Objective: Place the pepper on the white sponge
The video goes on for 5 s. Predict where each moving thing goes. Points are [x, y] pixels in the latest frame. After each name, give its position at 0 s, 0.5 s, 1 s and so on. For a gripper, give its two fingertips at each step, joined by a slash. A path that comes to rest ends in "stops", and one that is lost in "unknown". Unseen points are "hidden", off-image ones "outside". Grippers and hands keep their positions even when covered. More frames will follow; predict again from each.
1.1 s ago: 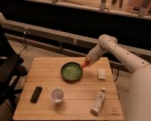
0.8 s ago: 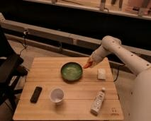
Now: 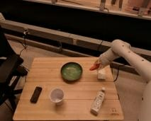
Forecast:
red pepper: [95, 67] [97, 68] [98, 69] [98, 69] [99, 70] [99, 70] stops
robot's right gripper: [94, 68]/[94, 67] [96, 69]/[96, 68] [98, 70]/[97, 69] [98, 70]/[97, 69] [98, 70]/[98, 69] [98, 70]/[98, 70] [99, 70]/[98, 70] [99, 70]/[98, 70] [99, 70]/[99, 70] [99, 70]/[99, 70] [100, 72]/[98, 68]

